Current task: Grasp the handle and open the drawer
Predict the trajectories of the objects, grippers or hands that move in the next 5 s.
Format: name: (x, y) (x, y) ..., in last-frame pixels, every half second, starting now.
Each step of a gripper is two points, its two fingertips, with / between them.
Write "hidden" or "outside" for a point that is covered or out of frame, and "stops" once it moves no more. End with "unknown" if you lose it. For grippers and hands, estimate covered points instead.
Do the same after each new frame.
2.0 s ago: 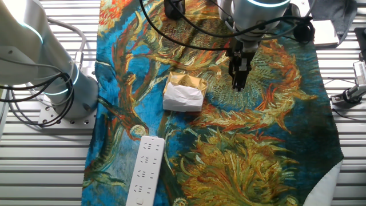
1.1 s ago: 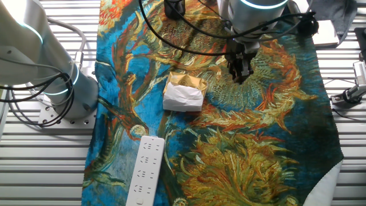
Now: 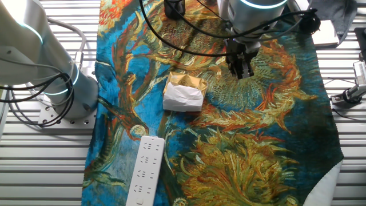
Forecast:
gripper: (233, 75)/(233, 75) (233, 74)/(233, 74) (233, 74)/(233, 74) (240, 72)/(240, 72) (257, 69)/(257, 69) (264, 71)/(264, 71) (261, 66)/(261, 66) (259, 62)/(259, 62) (255, 58)/(255, 58) stops

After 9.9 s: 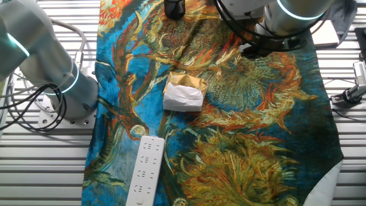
gripper: (252, 58)/(252, 58) (252, 59)/(252, 59) (252, 57)/(252, 57) (257, 49)/(257, 49) (257, 42)/(260, 41) (250, 39)/(260, 38) (245, 34)/(256, 33) (244, 29)/(255, 28) (243, 26)/(253, 25) stops

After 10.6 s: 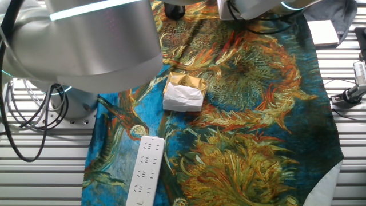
gripper: (246, 16)/(256, 15) (246, 15)/(257, 14) (246, 15)/(257, 14) (244, 15)/(259, 13) (243, 16)/(259, 14) (239, 17)/(255, 16) (238, 15)/(254, 14) (237, 15)/(252, 14) stops

